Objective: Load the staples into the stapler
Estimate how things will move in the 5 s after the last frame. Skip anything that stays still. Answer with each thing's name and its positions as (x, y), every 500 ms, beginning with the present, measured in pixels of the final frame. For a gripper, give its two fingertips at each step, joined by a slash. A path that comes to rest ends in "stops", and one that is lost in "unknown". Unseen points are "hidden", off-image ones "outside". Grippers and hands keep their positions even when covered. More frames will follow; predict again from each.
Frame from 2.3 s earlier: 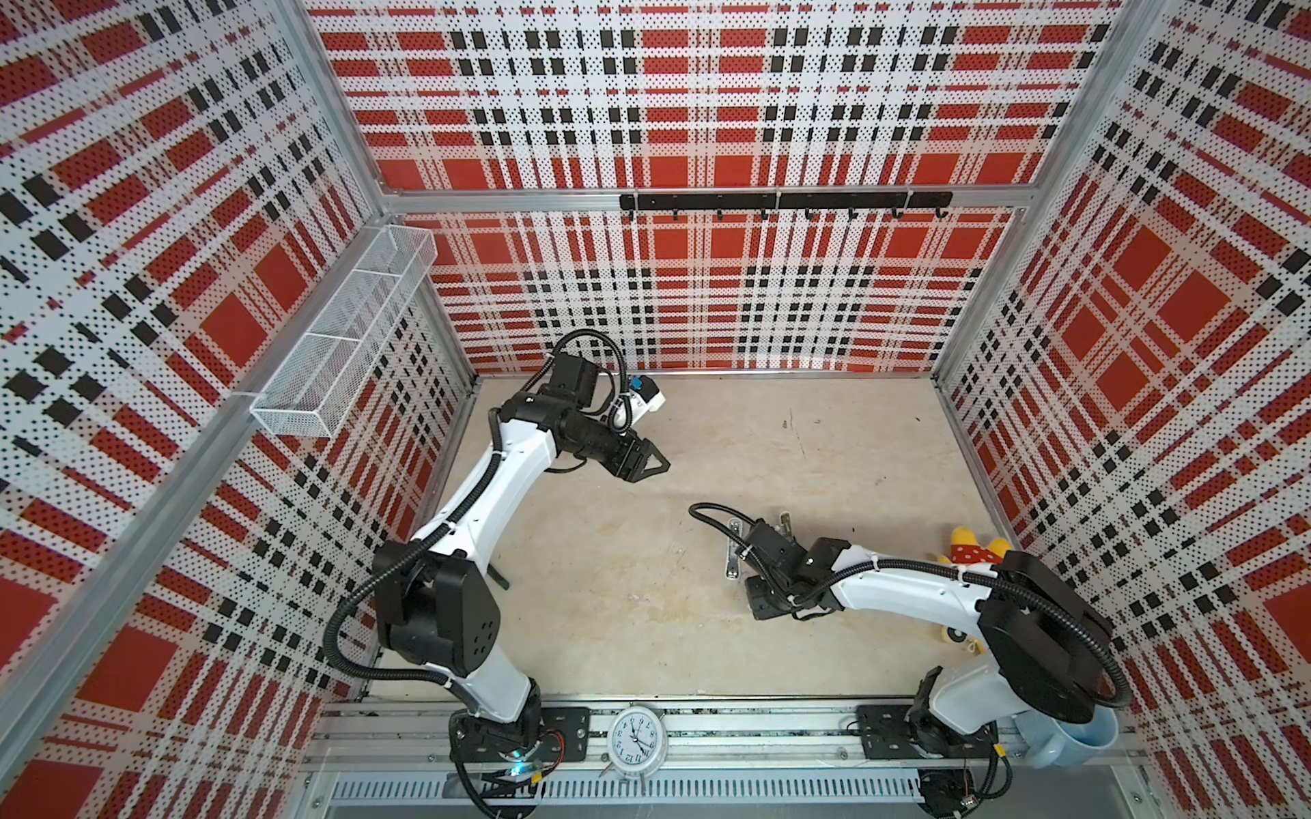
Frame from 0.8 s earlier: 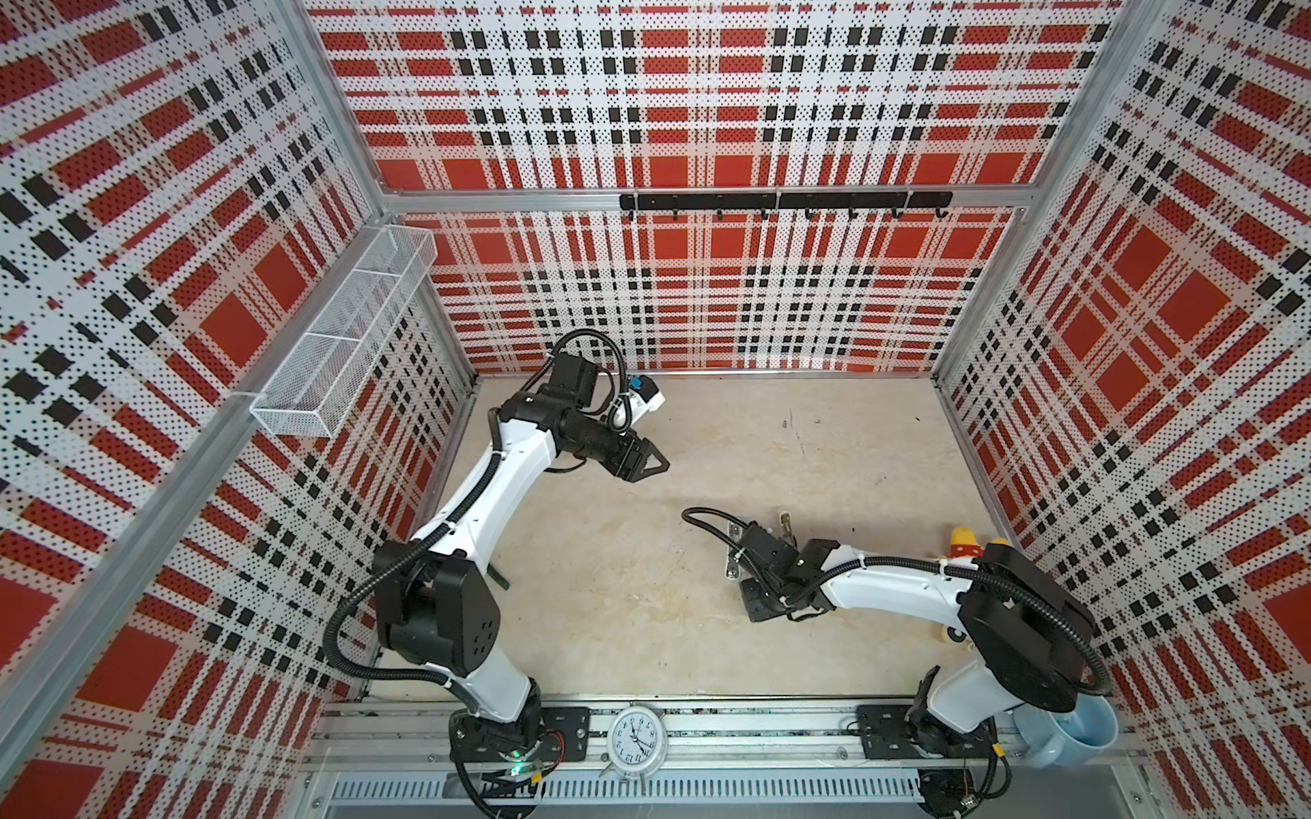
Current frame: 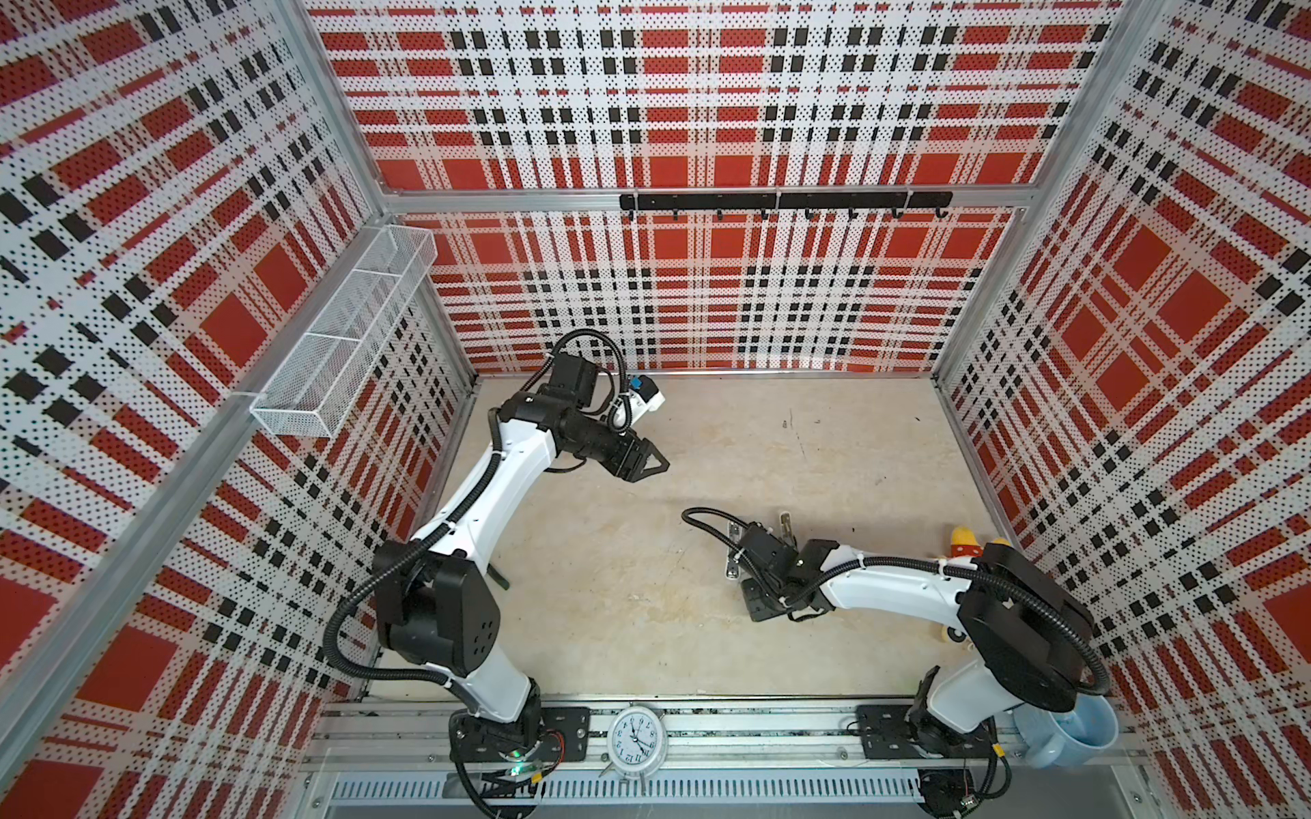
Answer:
left gripper: (668, 469)/(670, 465) (668, 469)/(670, 465) (668, 469)/(670, 465) (658, 459)/(660, 455) (639, 442)/(641, 437) (626, 431)/(626, 427) stops
right gripper: (760, 602)/(768, 598) (761, 596)/(765, 594) (760, 594)/(764, 592) (756, 588)/(760, 586) (746, 575)/(750, 573) (731, 565)/(735, 563) stops

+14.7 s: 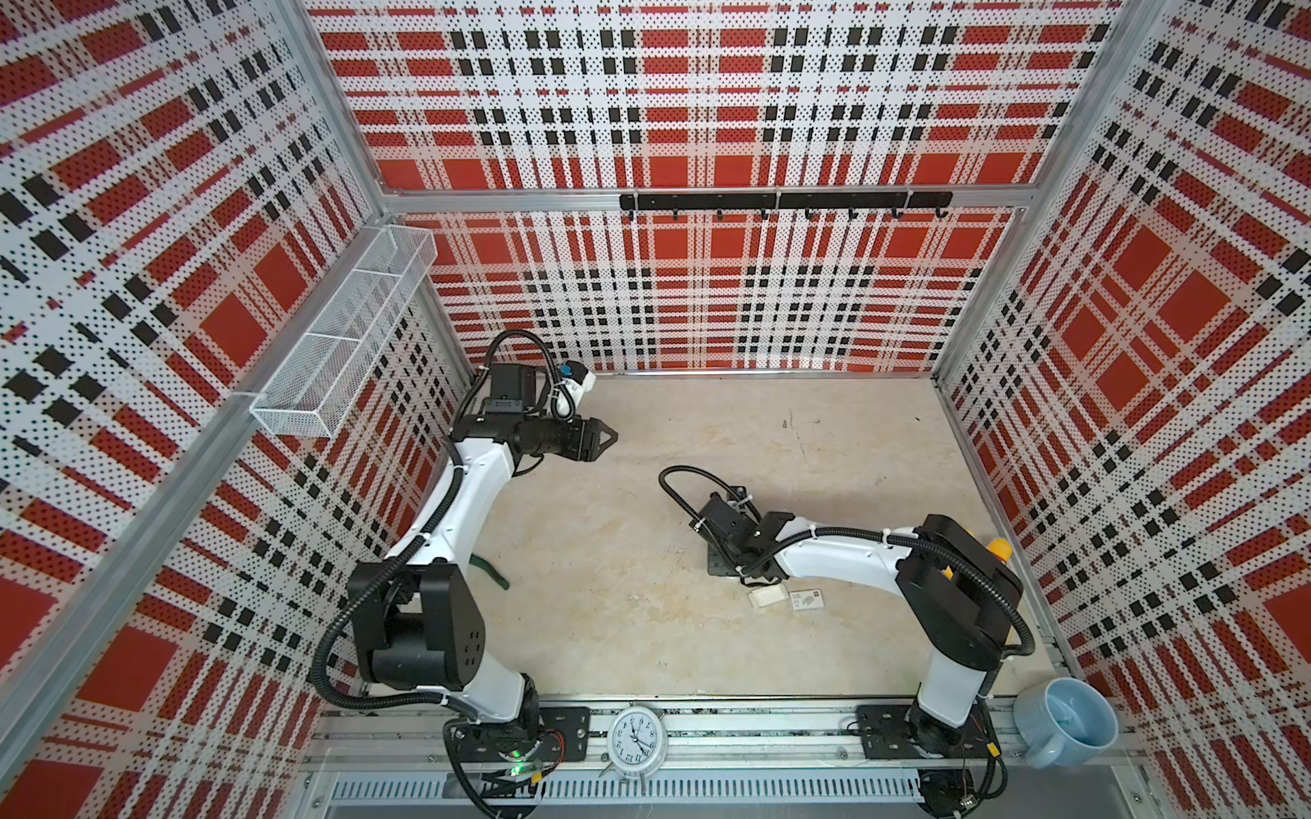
left gripper: (619, 438)/(619, 434) (619, 438)/(619, 434) (619, 438)/(619, 434) (619, 440)/(619, 435) (619, 440)/(619, 436) (619, 440)/(619, 436) (619, 440)/(619, 436) (629, 452)/(630, 448) (635, 460)/(637, 456) stops

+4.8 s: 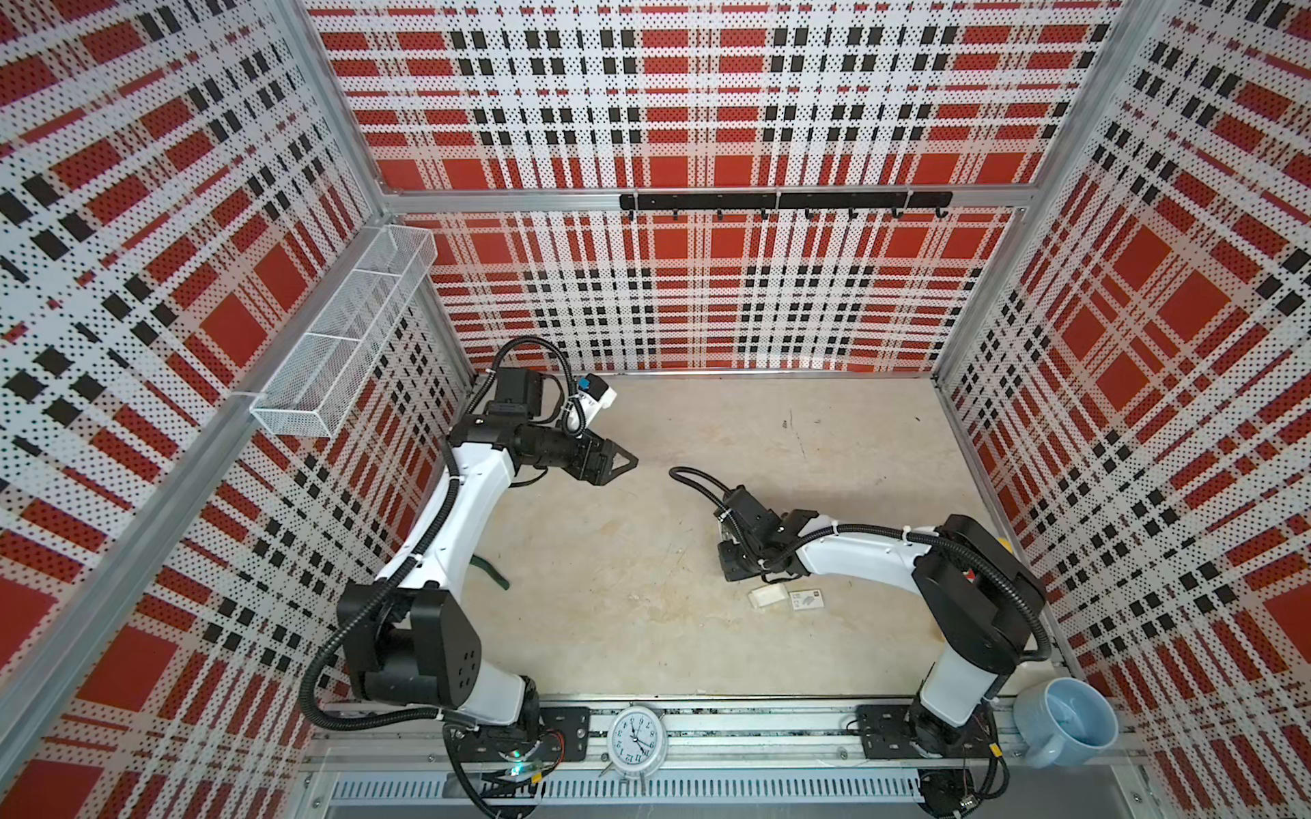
small white stapler: (729, 547) (721, 541) (701, 536) (694, 538) stops
left gripper: (637, 465)/(639, 461) (633, 471)/(635, 467) (612, 470)/(614, 466) (619, 476)/(621, 472) (635, 479)/(637, 475) (644, 478)/(646, 474) (654, 477)/(656, 473) (655, 487)/(658, 483) (654, 501)/(658, 496) (656, 523)/(660, 519) (662, 553)/(664, 547)
right gripper: (729, 569)/(744, 563) (725, 567)/(740, 559) (707, 562)/(721, 554) (702, 543)/(715, 548) (702, 538)/(714, 546) (701, 551)/(711, 548) (701, 565)/(709, 550) (705, 559)/(711, 544) (711, 549)/(714, 536) stops

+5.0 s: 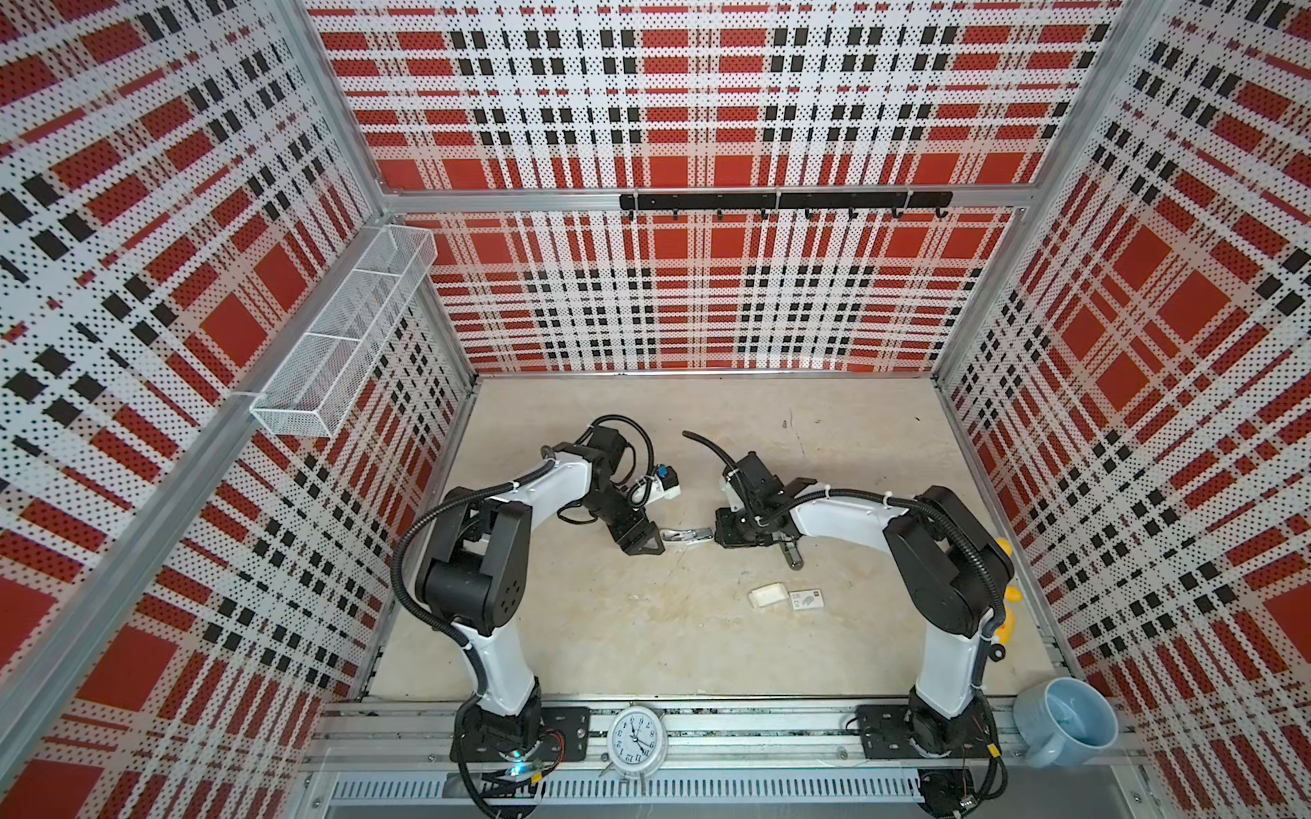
left gripper: (662, 553)/(664, 547) (666, 555)/(670, 549) (666, 556)/(669, 549) (666, 555)/(668, 547) (666, 551)/(669, 542) (667, 548)/(671, 540) (670, 545)/(674, 537) (675, 542)/(679, 534) (680, 538)/(684, 530) (686, 536)/(691, 527) (692, 534)/(697, 524)

